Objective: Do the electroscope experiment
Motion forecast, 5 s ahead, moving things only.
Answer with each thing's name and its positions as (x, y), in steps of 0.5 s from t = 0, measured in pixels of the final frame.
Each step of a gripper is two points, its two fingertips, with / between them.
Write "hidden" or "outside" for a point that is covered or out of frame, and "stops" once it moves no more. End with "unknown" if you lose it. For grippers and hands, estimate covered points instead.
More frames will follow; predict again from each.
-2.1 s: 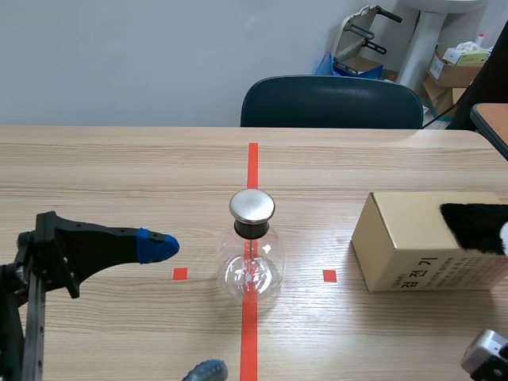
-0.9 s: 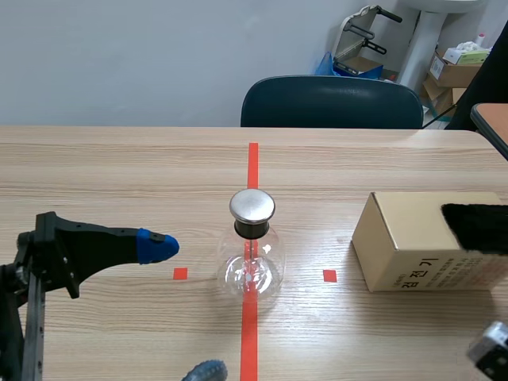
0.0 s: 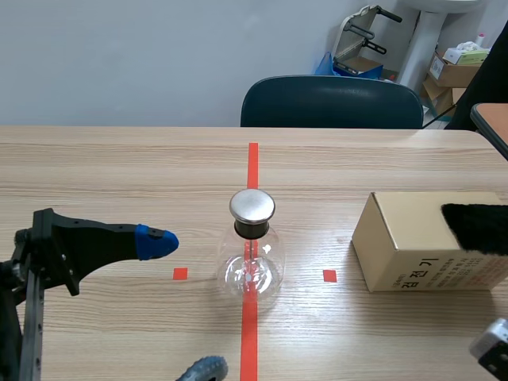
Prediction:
white round plastic paddle: hidden hidden (490, 240) (499, 189) (497, 134) (432, 107) (378, 135) (376, 148) (374, 149) (372, 155) (371, 159)
robot's left gripper: (178, 251)/(218, 354) (178, 251)/(218, 354) (178, 251)/(218, 354) (181, 259)/(208, 326) (186, 244)/(197, 267) (188, 244)/(199, 261) (214, 260)/(223, 274) (207, 273)/(216, 284) stops
robot's right gripper: outside outside (499, 290)/(500, 289) outside outside (425, 149)/(426, 148) (380, 174)/(380, 173) (381, 181)/(382, 180) (377, 186)/(378, 185) (376, 195)/(377, 194) (375, 196)/(375, 195)

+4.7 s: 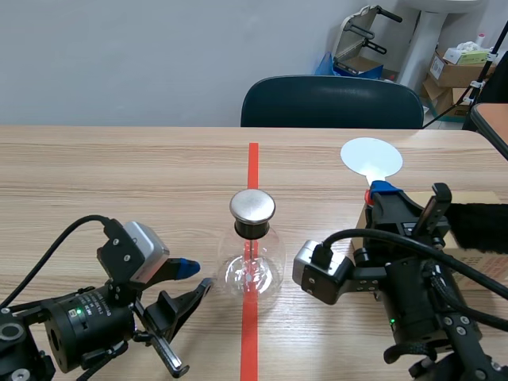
white round plastic paddle: (371, 159) (371, 159) (372, 158) (373, 158) (373, 158) (373, 158) (373, 158) (373, 158) (373, 158) (367, 158) (333, 164)
robot's right gripper: (376, 196)/(376, 195) (376, 195)/(376, 194) (377, 195)/(377, 194) (377, 195)/(377, 194) (377, 195)/(377, 194) (377, 195)/(377, 194) (377, 195)/(377, 194) (377, 195)/(377, 194) (377, 195)/(377, 194) (378, 195)/(379, 194) (347, 198)/(347, 197)

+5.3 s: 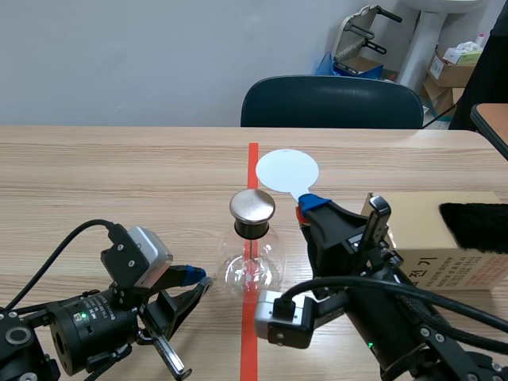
white round plastic paddle: (288, 172) (249, 190) (248, 190) (300, 179) (351, 169) (402, 158) (317, 170) (261, 186) (265, 186) (316, 178) (368, 169)
robot's right gripper: (307, 210)/(307, 209) (275, 227)/(275, 226) (274, 228)/(274, 227) (307, 210)/(307, 209) (407, 195)/(408, 194) (401, 195)/(401, 194) (327, 207)/(327, 206) (282, 226)/(282, 225) (280, 228)/(280, 227) (286, 224)/(286, 223) (375, 199)/(375, 198)

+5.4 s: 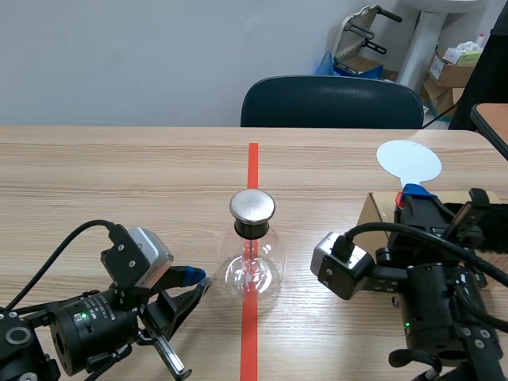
white round plastic paddle: (409, 162) (409, 162) (409, 162) (396, 162) (376, 161) (321, 166) (279, 180) (254, 189) stops
robot's right gripper: (408, 199)/(409, 198) (408, 199)/(408, 198) (408, 199)/(408, 198) (408, 199)/(408, 198) (408, 199)/(408, 198) (332, 205)/(333, 204) (281, 227)/(281, 226) stops

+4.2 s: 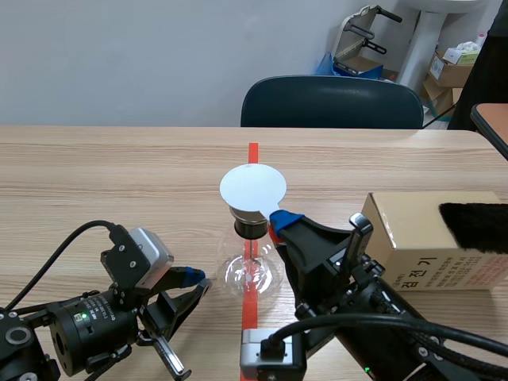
white round plastic paddle: (254, 189) (254, 189) (254, 189) (254, 189) (266, 184) (277, 179) (289, 175) (358, 169) (427, 164) (333, 173) (267, 183)
robot's right gripper: (279, 228)/(279, 227) (279, 228)/(279, 227) (279, 228)/(279, 227) (279, 228)/(279, 227) (279, 228)/(279, 227) (279, 228)/(279, 227) (310, 212)/(311, 211) (408, 199)/(409, 198) (421, 200)/(422, 199) (343, 203)/(343, 202) (278, 228)/(278, 227)

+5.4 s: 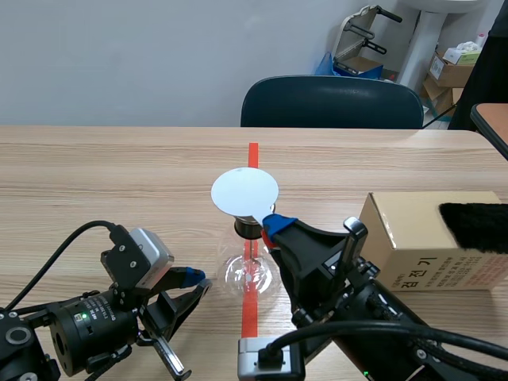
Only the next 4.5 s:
white round plastic paddle: (246, 193) (305, 177) (364, 161) (356, 162) (331, 165) (264, 186) (249, 192) (276, 182) (345, 164) (385, 161)
robot's right gripper: (273, 232)/(273, 231) (275, 230)/(275, 229) (367, 199)/(368, 198) (414, 199)/(415, 198) (340, 203)/(341, 202) (282, 226)/(282, 225) (274, 231)/(274, 230) (284, 225)/(284, 224) (361, 200)/(362, 199) (391, 198)/(391, 197)

